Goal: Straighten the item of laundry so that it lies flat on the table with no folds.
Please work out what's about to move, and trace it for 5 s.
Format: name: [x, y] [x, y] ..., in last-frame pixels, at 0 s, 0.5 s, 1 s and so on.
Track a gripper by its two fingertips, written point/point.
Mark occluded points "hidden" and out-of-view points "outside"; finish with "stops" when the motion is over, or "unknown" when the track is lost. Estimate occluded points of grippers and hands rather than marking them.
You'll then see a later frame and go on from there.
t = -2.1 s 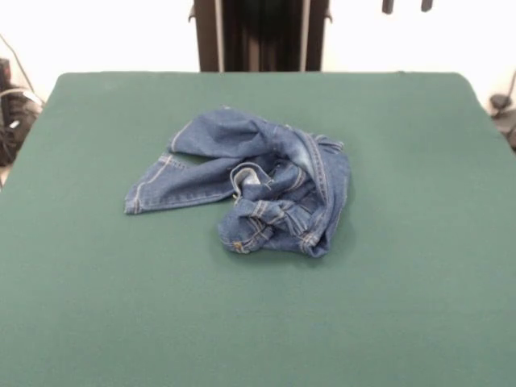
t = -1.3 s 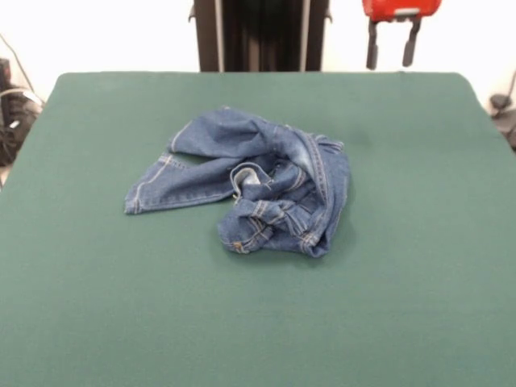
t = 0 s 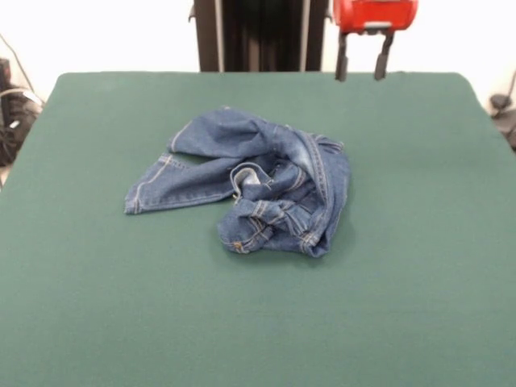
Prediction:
blue denim jeans: [254, 181] [254, 181] [254, 181] [254, 181] [254, 181] [254, 181] [254, 182] [255, 181] [253, 178] [251, 173] [252, 151]
gripper: [376, 79]/[348, 79] [364, 87]/[334, 86] [343, 92]/[313, 90] [331, 96]/[300, 94] [326, 114]/[295, 112] [323, 129]/[293, 128] [321, 141]/[292, 141] [316, 154]/[297, 154] [305, 154]/[303, 154] [297, 137]/[295, 137] [293, 86]/[291, 86]

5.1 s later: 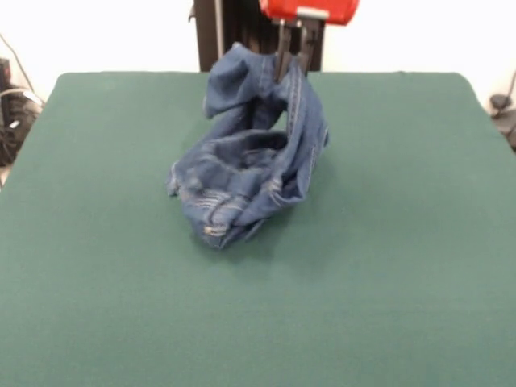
blue denim jeans: [252, 148] [256, 148] [260, 144] [265, 131] [276, 108] [287, 88] [295, 80] [304, 92] [338, 127] [373, 161] [373, 170]
gripper: [293, 83]/[291, 82] [290, 56]/[288, 56] [297, 48]/[294, 48] [298, 26]/[296, 25] outside outside outside outside [381, 1]/[379, 0] [403, 55]/[402, 54] [390, 79]/[388, 78]

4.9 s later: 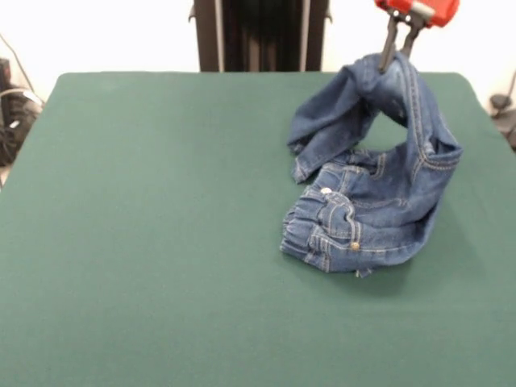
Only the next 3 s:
blue denim jeans: [373, 169] [373, 171] [378, 161] [377, 162] [379, 177] [375, 178] [364, 186]
gripper: [392, 76]/[390, 75] [396, 76]/[394, 75] [419, 59]/[418, 58] [415, 60]/[413, 58] [409, 66]/[387, 43] [376, 80]/[349, 62] [330, 120]/[305, 108]

